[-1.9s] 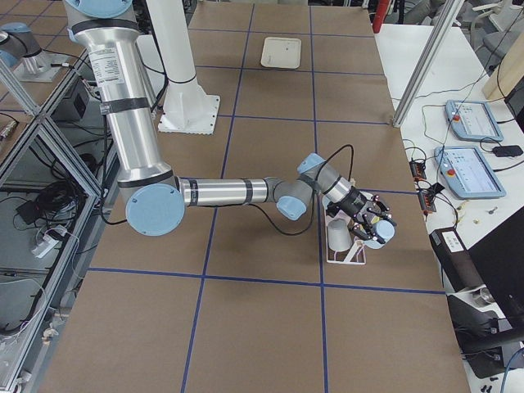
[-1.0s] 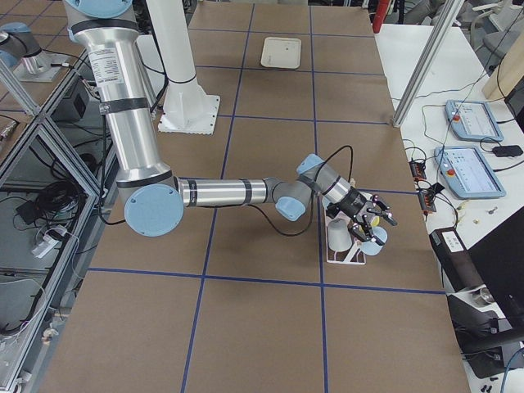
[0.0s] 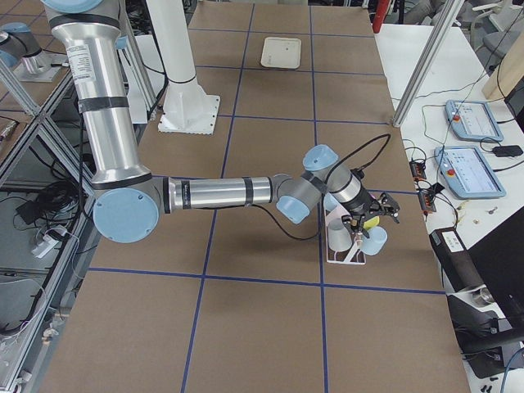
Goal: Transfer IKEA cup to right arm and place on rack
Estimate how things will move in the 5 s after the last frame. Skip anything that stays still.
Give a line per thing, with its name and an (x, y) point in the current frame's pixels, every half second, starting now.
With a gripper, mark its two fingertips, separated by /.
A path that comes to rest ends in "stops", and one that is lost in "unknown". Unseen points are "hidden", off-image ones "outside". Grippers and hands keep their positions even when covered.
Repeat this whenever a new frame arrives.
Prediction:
robot's right gripper: (370, 236)/(396, 222) (341, 242)/(368, 251) (309, 250)/(321, 278) (284, 253)/(284, 283) (263, 264)/(264, 294) (265, 252)/(262, 281) (266, 243)/(263, 271) (266, 242)/(263, 269) (266, 241)/(264, 268) (267, 239)/(265, 267) (271, 235)/(270, 263)

